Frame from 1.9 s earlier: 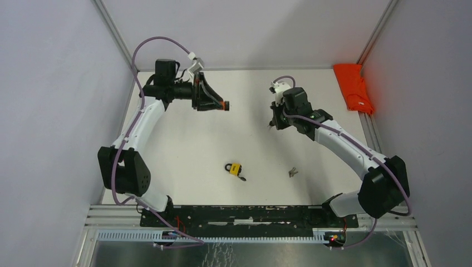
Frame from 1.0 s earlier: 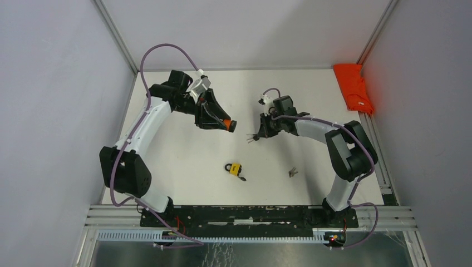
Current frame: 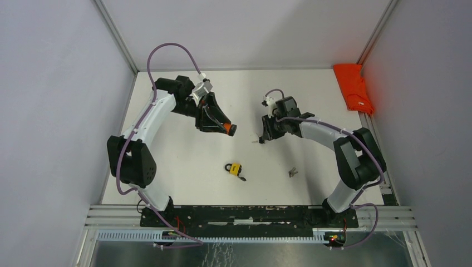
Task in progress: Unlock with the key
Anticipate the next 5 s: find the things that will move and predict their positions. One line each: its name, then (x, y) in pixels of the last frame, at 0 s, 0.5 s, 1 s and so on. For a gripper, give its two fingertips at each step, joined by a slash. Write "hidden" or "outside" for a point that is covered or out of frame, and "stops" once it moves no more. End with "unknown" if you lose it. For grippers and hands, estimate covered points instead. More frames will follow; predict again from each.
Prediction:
black-headed keys: (260, 140) (261, 138) (261, 136) (262, 135) (264, 134) (263, 133) (264, 132) (266, 131) (266, 131) (261, 136) (267, 148)
robot's right gripper: (263, 137)/(268, 136) (259, 137)/(263, 135) (265, 137)/(269, 135) (267, 134)/(267, 134) (268, 135)/(273, 133) (268, 135)/(273, 133) (264, 134)/(275, 130) (261, 125)/(269, 122) (261, 120)/(269, 117) (261, 131)/(267, 127) (271, 147)/(278, 142)

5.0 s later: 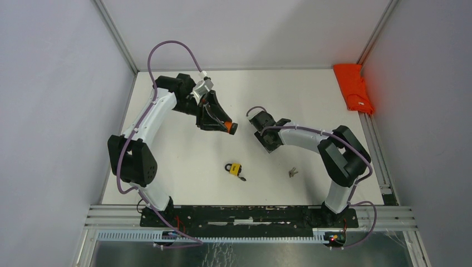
orange padlock: (229, 127) (229, 127) (229, 127) (229, 127) (229, 127) (227, 133) (223, 142) (220, 151) (219, 153) stops
black-headed keys: (268, 149) (268, 141) (266, 139) (267, 140) (265, 129) (258, 140) (251, 162) (247, 172) (244, 167) (243, 171) (242, 172)
robot's left gripper: (231, 122)/(228, 129) (232, 122)/(229, 130) (232, 123)/(229, 130) (232, 123)/(229, 130) (232, 122)/(229, 129) (232, 124)/(228, 132) (224, 142)/(220, 154) (225, 145)/(221, 157) (225, 149)/(220, 160) stops
robot's right gripper: (272, 147)/(278, 142) (263, 132)/(270, 129) (267, 133)/(273, 131) (270, 133)/(271, 133) (271, 132)/(271, 132) (252, 133)/(252, 133) (254, 160)/(254, 160) (246, 166)/(246, 166) (239, 161)/(239, 161) (237, 164)/(237, 164) (237, 165)/(237, 165)

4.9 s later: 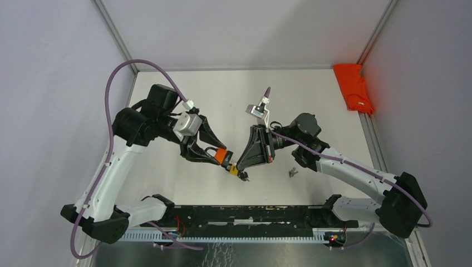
orange padlock: (221, 155) (221, 156) (221, 158) (223, 160) (223, 161) (225, 161) (226, 162) (226, 162) (227, 162) (230, 157) (234, 145)
black-headed keys: (242, 172) (242, 173) (241, 174) (243, 176) (246, 176) (247, 176) (248, 175) (248, 174) (249, 171) (253, 164) (254, 153)
robot's left gripper: (226, 151)/(221, 163) (227, 153)/(222, 164) (227, 153)/(223, 165) (229, 157)/(224, 168) (229, 158)/(224, 169) (232, 161)/(226, 172) (233, 161)/(227, 172) (233, 159)/(228, 170) (234, 158)/(228, 170) (235, 158)/(230, 169) (244, 140)/(241, 152)
robot's right gripper: (237, 165)/(237, 165) (238, 167)/(238, 167) (238, 167)/(238, 167) (239, 170)/(239, 170) (240, 170)/(240, 170) (243, 173)/(243, 173) (244, 170)/(244, 170) (244, 167)/(244, 167) (243, 164)/(243, 164) (247, 157)/(247, 157) (246, 145)/(246, 145)

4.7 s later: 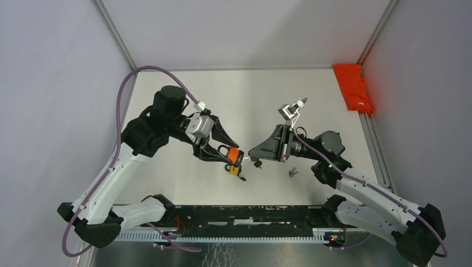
orange padlock: (232, 154) (236, 138) (248, 131) (252, 135) (246, 144) (243, 142) (243, 142) (243, 142) (243, 143) (241, 144) (238, 147)
black-headed keys: (255, 161) (252, 146) (260, 139) (263, 143) (261, 126) (267, 126) (272, 132) (284, 132) (289, 135) stops
robot's left gripper: (239, 150)/(234, 162) (246, 131)/(245, 141) (258, 122)/(259, 127) (260, 127)/(261, 130) (253, 128)/(253, 128) (251, 121)/(251, 121) (259, 96)/(259, 96) (242, 132)/(242, 132) (240, 137)/(247, 141) (238, 138)/(245, 141) (234, 138)/(244, 143)
robot's right gripper: (249, 152)/(249, 152) (245, 137)/(245, 137) (256, 132)/(256, 132) (260, 136)/(260, 136) (260, 119)/(260, 119) (265, 119)/(265, 119) (272, 122)/(272, 122) (286, 124)/(286, 124) (289, 128)/(289, 128) stops

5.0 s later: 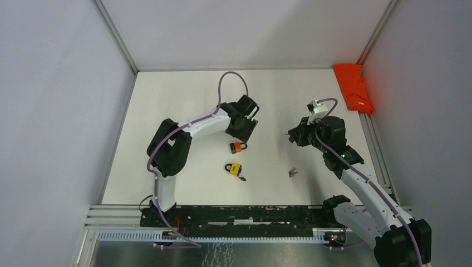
orange padlock: (238, 148) (238, 148) (238, 148) hidden hidden hidden hidden (253, 121) (252, 119) (254, 109) (254, 110)
black-headed keys: (291, 137) (292, 138) (291, 140) (292, 141) (292, 140) (290, 140) (288, 141) (285, 147) (284, 141) (276, 135) (269, 128)
robot's left gripper: (235, 136)/(245, 141) (235, 137)/(245, 145) (233, 143)/(242, 152) (231, 147)/(239, 156) (234, 149)/(239, 154) (235, 148)/(242, 153) (250, 130)/(259, 128) (254, 126)/(261, 121) (255, 124)/(261, 118) (258, 113)/(263, 106) (259, 114)/(263, 107)
robot's right gripper: (290, 131)/(290, 131) (291, 131)/(291, 131) (291, 133)/(291, 133) (291, 133)/(291, 133) (291, 133)/(291, 133) (289, 132)/(289, 132) (287, 135)/(287, 135) (284, 141)/(284, 141) (283, 133)/(283, 133) (275, 130)/(275, 130) (270, 120)/(270, 120)

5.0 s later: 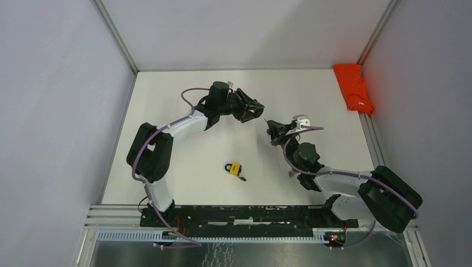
orange padlock: (254, 110) (255, 111) (256, 110) (257, 110) (257, 110) (250, 108) (231, 102) (223, 97) stops
black-headed keys: (268, 128) (268, 124) (266, 122) (267, 122) (267, 122) (268, 126) (271, 138) (266, 167) stops
robot's left gripper: (259, 114)/(263, 107) (260, 115)/(264, 108) (262, 116)/(266, 108) (263, 115)/(266, 108) (263, 115)/(267, 108) (263, 115)/(266, 108) (233, 106)/(238, 99) (225, 105)/(231, 99) stops
robot's right gripper: (270, 120)/(270, 120) (268, 116)/(268, 116) (265, 116)/(265, 116) (268, 114)/(268, 114) (266, 115)/(266, 115) (267, 114)/(267, 114) (271, 133)/(271, 133) (264, 159)/(264, 159) (270, 158)/(276, 157) (266, 154)/(271, 150) (269, 165)/(274, 161)

